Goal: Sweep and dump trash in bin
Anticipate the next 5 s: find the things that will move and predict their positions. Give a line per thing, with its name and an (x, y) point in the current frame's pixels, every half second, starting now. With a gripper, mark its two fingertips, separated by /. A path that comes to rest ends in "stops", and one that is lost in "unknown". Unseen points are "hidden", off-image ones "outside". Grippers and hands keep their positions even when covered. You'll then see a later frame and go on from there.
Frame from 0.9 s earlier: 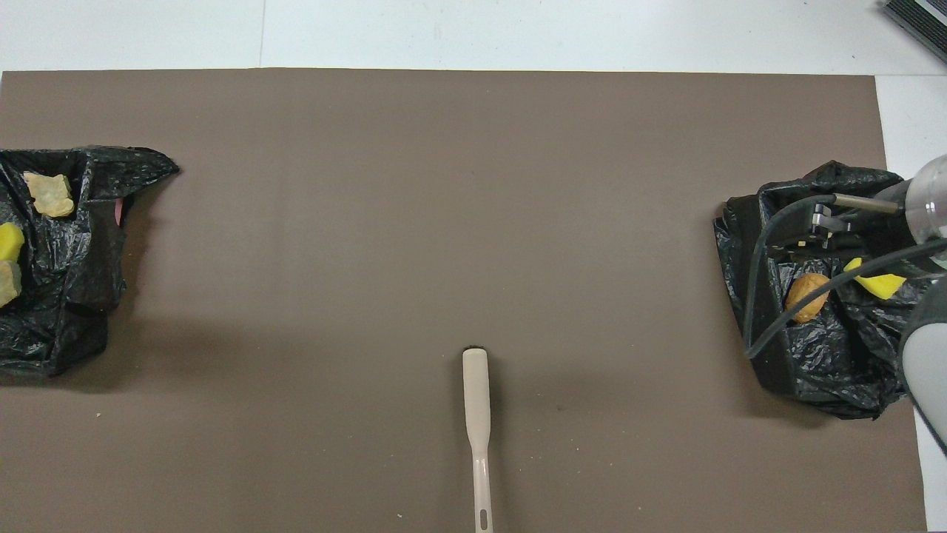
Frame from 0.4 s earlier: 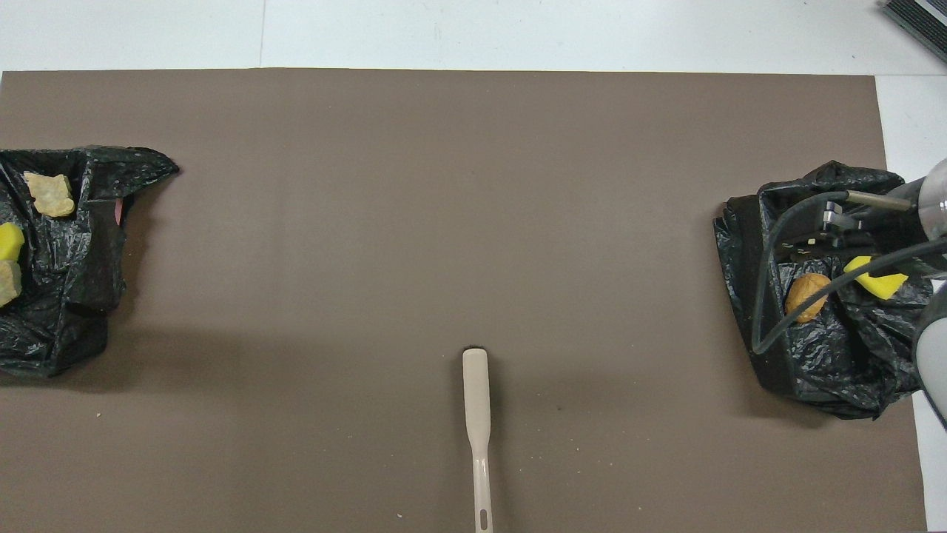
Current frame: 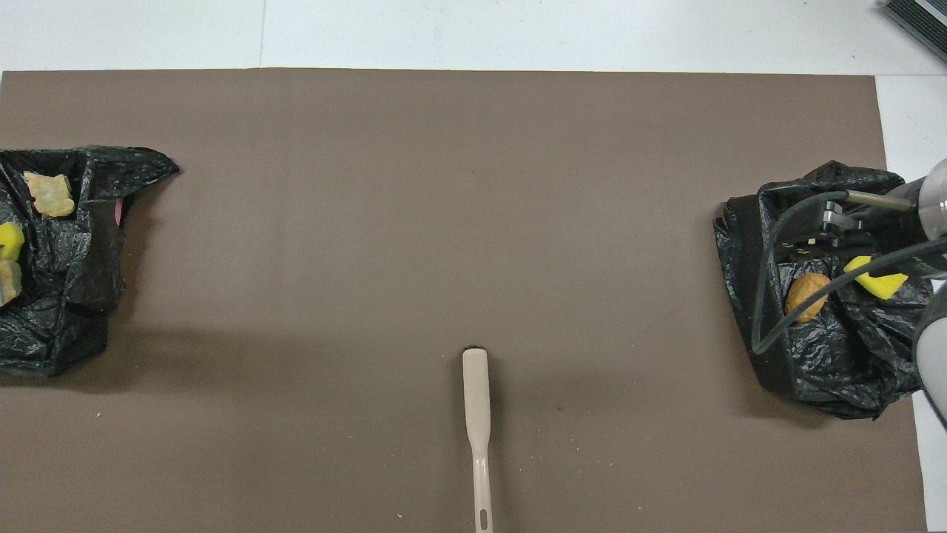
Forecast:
beige plastic dustpan: hidden hidden (63, 237) (279, 232) (343, 236) (432, 239) (465, 227) stops
robot's left gripper: outside outside (65, 311)/(49, 294) (244, 327)/(223, 317) (396, 334)/(376, 328) (464, 309)/(445, 307) (470, 283)/(427, 283) (394, 232)/(338, 240) (277, 206)/(219, 206) (172, 223)/(105, 225) (111, 254)/(36, 261)

